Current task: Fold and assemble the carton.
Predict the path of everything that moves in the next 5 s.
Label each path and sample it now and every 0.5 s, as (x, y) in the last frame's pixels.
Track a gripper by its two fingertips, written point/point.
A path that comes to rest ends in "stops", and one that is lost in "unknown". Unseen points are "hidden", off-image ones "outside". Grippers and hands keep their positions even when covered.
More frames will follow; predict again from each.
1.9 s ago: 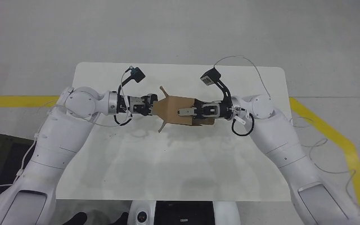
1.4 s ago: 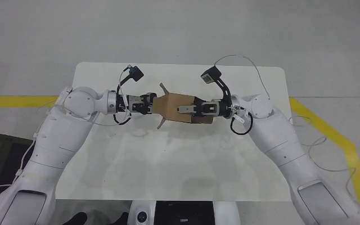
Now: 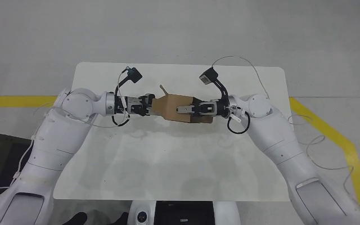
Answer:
brown cardboard carton: (179, 109) (177, 110) (177, 111) (179, 118) (180, 125) (180, 119) (178, 117) (177, 117) (177, 116) (188, 110) (187, 111)
robot's left gripper: (155, 101)/(163, 113) (156, 102)/(164, 115) (157, 102)/(165, 116) (148, 93)/(157, 103) (150, 96)/(160, 105) (152, 98)/(160, 109) (153, 101)/(161, 113) (154, 101)/(162, 114) (153, 101)/(161, 113) (146, 96)/(154, 106) (152, 97)/(160, 112)
robot's right gripper: (176, 110)/(176, 110) (174, 112)/(174, 112) (173, 112)/(173, 112) (179, 118)/(179, 118) (174, 132)/(174, 132) (177, 120)/(177, 120) (174, 119)/(174, 119) (171, 120)/(171, 120) (172, 119)/(172, 119) (185, 110)/(185, 110) (182, 113)/(182, 113)

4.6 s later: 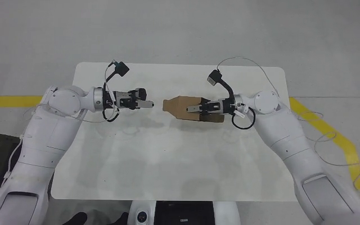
brown cardboard carton: (190, 109) (186, 111) (185, 111) (183, 111) (181, 111) (180, 110) (178, 110) (178, 111) (177, 113) (177, 115) (178, 117)
robot's left gripper: (146, 95)/(153, 105) (153, 97)/(162, 112) (148, 94)/(161, 106) (147, 94)/(158, 105) (150, 96)/(160, 109) (153, 99)/(161, 111) (157, 101)/(164, 114) (157, 100)/(163, 112) (156, 101)/(161, 113) (157, 102)/(162, 115) (159, 103)/(163, 116)
robot's right gripper: (187, 110)/(187, 110) (181, 114)/(181, 114) (180, 113)/(180, 113) (178, 112)/(178, 112) (173, 112)/(173, 112) (168, 113)/(168, 113) (169, 112)/(169, 112) (170, 113)/(170, 113) (170, 114)/(170, 114) (168, 117)/(168, 117) (168, 118)/(168, 118)

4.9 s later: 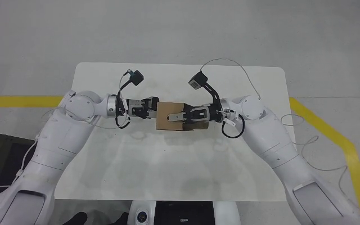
brown cardboard carton: (177, 116) (182, 117) (184, 121) (183, 121) (184, 121) (184, 121) (184, 120) (184, 118) (184, 117) (183, 119) (181, 120)
robot's left gripper: (159, 104)/(164, 116) (151, 98)/(157, 112) (147, 96)/(153, 124) (148, 98)/(154, 131) (155, 101)/(161, 136) (162, 103)/(169, 136) (169, 105)/(175, 139) (169, 102)/(177, 135) (169, 101)/(176, 134) (169, 102)/(176, 134) (168, 103)/(173, 136)
robot's right gripper: (167, 118)/(167, 118) (173, 115)/(173, 115) (174, 120)/(174, 120) (177, 110)/(185, 118) (192, 109)/(199, 113) (200, 110)/(201, 110) (197, 126)/(197, 126) (200, 124)/(200, 124) (201, 125)/(201, 125) (192, 119)/(193, 119) (189, 121)/(189, 121)

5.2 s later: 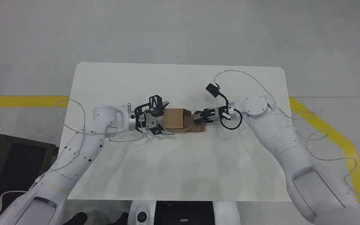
robot's right gripper: (193, 118)/(193, 118) (194, 116)/(195, 116) (194, 116)/(195, 116) (192, 115)/(197, 117) (193, 110)/(203, 112) (202, 117)/(208, 118) (203, 119)/(203, 119) (195, 125)/(195, 125) (183, 125)/(183, 125) (180, 124)/(180, 124) (195, 120)/(195, 120)

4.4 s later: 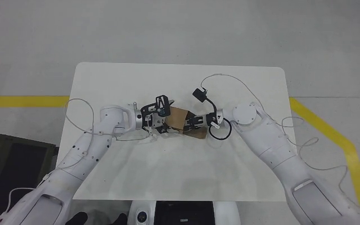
robot's right gripper: (179, 124)/(179, 124) (191, 123)/(191, 123) (193, 117)/(194, 117) (187, 125)/(187, 125) (180, 125)/(180, 125) (185, 122)/(185, 122) (203, 122)/(206, 123) (205, 128)/(209, 130) (195, 133)/(199, 134) (191, 131)/(194, 132) (187, 126)/(190, 128)

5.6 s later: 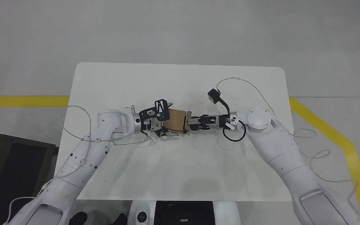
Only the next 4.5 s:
robot's left gripper: (171, 103)/(177, 137) (171, 103)/(177, 136) (171, 103)/(177, 136) (171, 104)/(177, 137) (171, 104)/(178, 137) (172, 104)/(178, 137) (172, 104)/(178, 137) (168, 106)/(174, 140) (149, 93)/(159, 128) (130, 74)/(145, 105)
robot's right gripper: (187, 122)/(189, 123) (186, 122)/(188, 123) (183, 125)/(185, 126) (184, 123)/(188, 124) (190, 129)/(190, 129) (183, 132)/(183, 132) (182, 131)/(182, 131) (193, 124)/(193, 124) (211, 108)/(212, 102) (236, 80)/(242, 72)

